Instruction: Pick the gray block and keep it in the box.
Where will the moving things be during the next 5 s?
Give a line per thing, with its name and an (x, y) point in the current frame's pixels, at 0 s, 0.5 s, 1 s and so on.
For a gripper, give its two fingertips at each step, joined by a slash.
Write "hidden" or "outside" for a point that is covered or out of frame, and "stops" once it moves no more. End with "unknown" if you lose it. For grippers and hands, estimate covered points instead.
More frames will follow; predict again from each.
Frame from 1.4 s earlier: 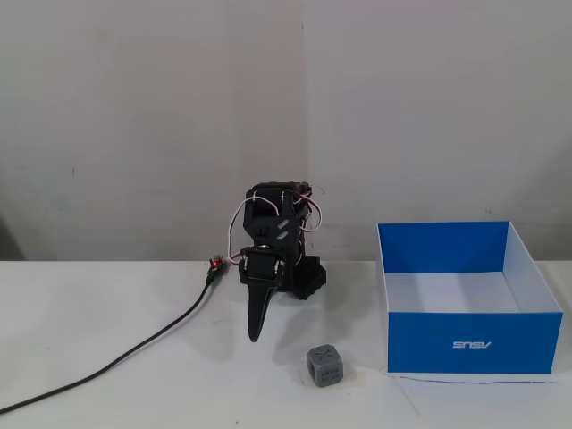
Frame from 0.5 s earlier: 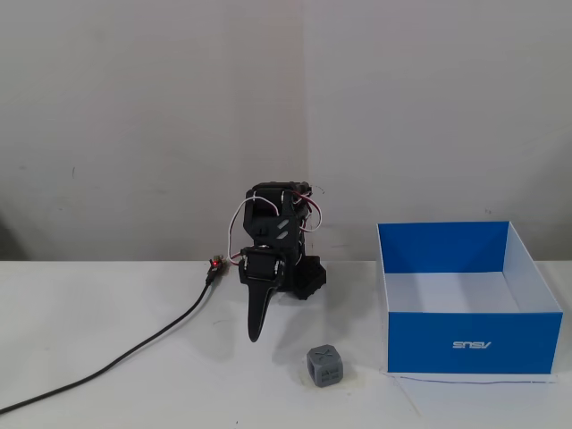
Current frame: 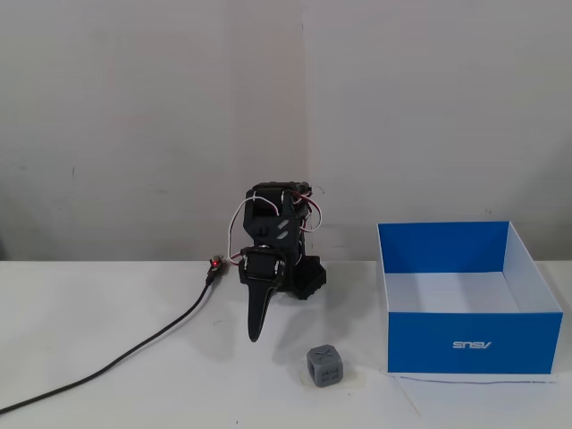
gripper: (259, 344)/(259, 344) (259, 344)/(259, 344) (263, 344)/(263, 344) (275, 336)/(275, 336) (295, 315)/(295, 315) (305, 319)/(305, 319) (320, 323)/(322, 326) (323, 333)/(332, 354) (325, 344)/(335, 369) (325, 352)/(334, 376) (324, 357)/(331, 376)

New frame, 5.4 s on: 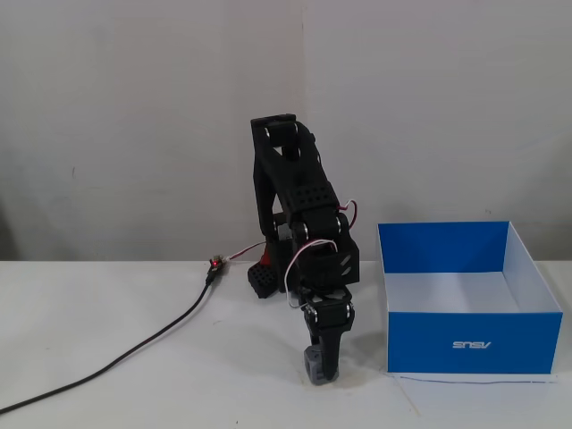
gray block: (321, 365) (322, 346) (360, 319) (398, 293) (436, 266) (457, 296) (470, 314) stops
gripper: (323, 358)/(329, 373) (325, 342)/(330, 355) (367, 305)/(379, 314) (410, 275)/(429, 279) (425, 269)/(445, 273) (431, 269)/(460, 274) (424, 272)/(442, 276) (375, 300)/(379, 302) (305, 321)/(305, 322) (271, 338)/(271, 338) (269, 341)/(269, 341)

